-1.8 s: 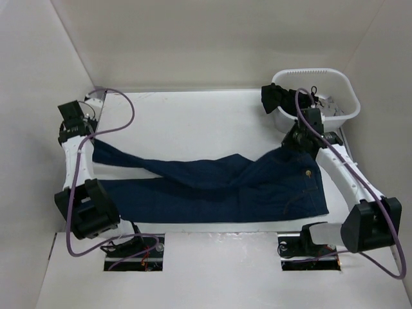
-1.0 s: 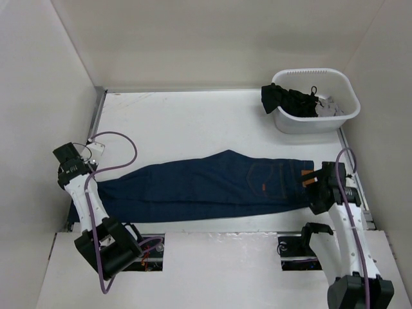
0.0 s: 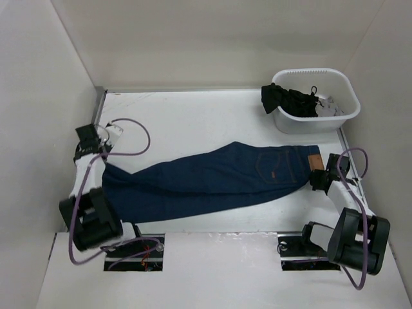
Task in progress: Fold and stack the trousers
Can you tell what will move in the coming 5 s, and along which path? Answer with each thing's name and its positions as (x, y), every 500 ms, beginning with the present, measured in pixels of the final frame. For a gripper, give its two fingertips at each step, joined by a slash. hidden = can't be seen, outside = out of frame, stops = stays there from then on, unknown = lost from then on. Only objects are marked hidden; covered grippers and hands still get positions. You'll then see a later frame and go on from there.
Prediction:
dark blue jeans: (207, 182) (225, 167) (228, 179) (229, 182) (228, 182) (229, 182) (232, 183) (232, 183) (232, 175) (223, 160) (219, 156)
robot's left gripper: (93, 156)/(94, 157) (104, 93)/(105, 94) (93, 163)/(94, 163) (98, 192)/(107, 203) (96, 186)/(103, 194) (99, 175)/(103, 184) (110, 162)/(113, 171) (118, 167)/(119, 176) (114, 171)/(114, 172) (110, 132)/(115, 143) (112, 151)/(117, 156)
robot's right gripper: (311, 177)/(311, 177) (326, 165)/(326, 165) (329, 179)/(328, 180) (329, 176)/(329, 177) (328, 178)/(328, 179) (331, 180)/(331, 181) (335, 182)/(335, 183) (336, 182)/(336, 182) (336, 182)/(336, 183) (325, 167)/(325, 167) (324, 166)/(324, 167)

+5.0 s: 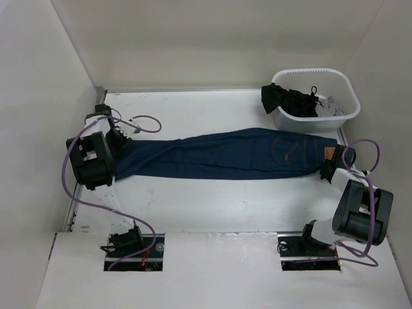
robot's left gripper: (113, 152)/(119, 158) (110, 148)/(117, 154) (113, 151)/(115, 152) (109, 141)/(110, 142) (102, 130)/(109, 138) (97, 139)/(102, 149) (97, 155)/(99, 165) (104, 161)/(105, 169) (102, 159)/(102, 161) (98, 153)/(99, 154) (87, 164)/(87, 165)

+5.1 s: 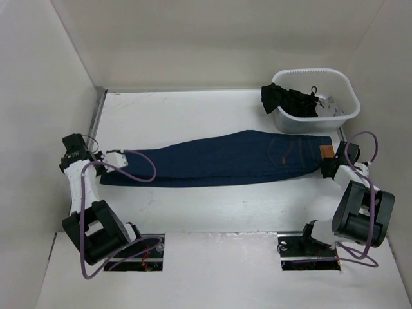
robot's left gripper: (89, 172)/(89, 173) (81, 173)/(85, 187) (107, 157)/(112, 166) (110, 164)/(112, 168) (106, 153)/(108, 155) (109, 145)/(110, 146) (108, 147)/(109, 149) stops
robot's right gripper: (323, 165)/(323, 166) (329, 169)/(329, 170) (329, 169)/(329, 170) (329, 169)/(329, 170) (329, 171)/(329, 172) (329, 158)/(334, 178) (250, 148)/(267, 145) (206, 181)/(210, 170) (205, 181)/(207, 172) (206, 177)/(207, 173) (208, 172)/(208, 172)

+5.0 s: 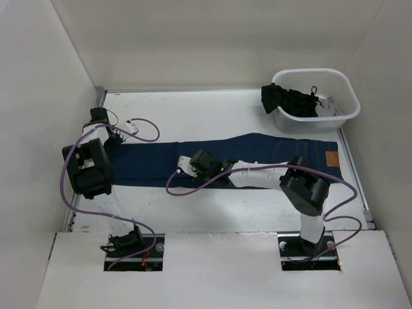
dark blue jeans: (222, 164) (223, 169) (224, 172) (224, 172) (224, 171) (224, 166) (222, 156) (222, 156) (223, 156) (223, 156) (221, 159)
robot's left gripper: (108, 149)/(109, 151) (106, 150)/(108, 152) (99, 152)/(106, 163) (84, 153)/(94, 165) (100, 171)/(110, 181) (100, 164)/(107, 173) (98, 141)/(102, 148) (112, 160)/(114, 169) (110, 161)/(112, 169) (110, 162)/(111, 163) (94, 164)/(95, 165)
robot's right gripper: (209, 173)/(209, 173) (210, 184)/(210, 184) (215, 197)/(222, 183) (309, 158)/(323, 176) (321, 162)/(325, 180) (323, 169)/(323, 169) (322, 165)/(322, 165) stops

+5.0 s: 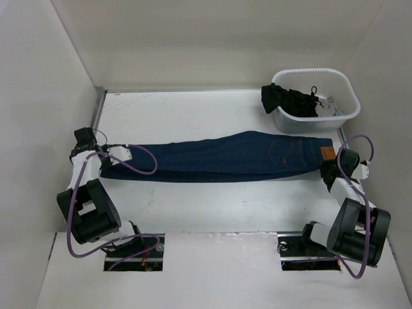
dark blue jeans: (221, 159) (223, 161) (225, 169) (209, 168) (205, 172) (205, 171) (217, 167) (262, 158) (222, 161) (208, 161) (204, 160)
robot's left gripper: (94, 164)/(95, 165) (90, 166)/(95, 180) (108, 150)/(117, 161) (110, 153)/(121, 161) (109, 153)/(120, 160) (108, 153)/(120, 160) (110, 155)/(122, 161) (153, 152)/(163, 161) (138, 152)/(149, 157) (131, 148)/(142, 153) (139, 137)/(151, 143)
robot's right gripper: (322, 165)/(322, 165) (324, 167)/(324, 167) (318, 135)/(318, 135) (211, 170)/(211, 170) (194, 185)/(213, 175) (263, 175)/(278, 187) (276, 172)/(276, 172) (282, 136)/(282, 136) (198, 141)/(198, 141) (161, 156)/(180, 150) (233, 151)/(252, 155)

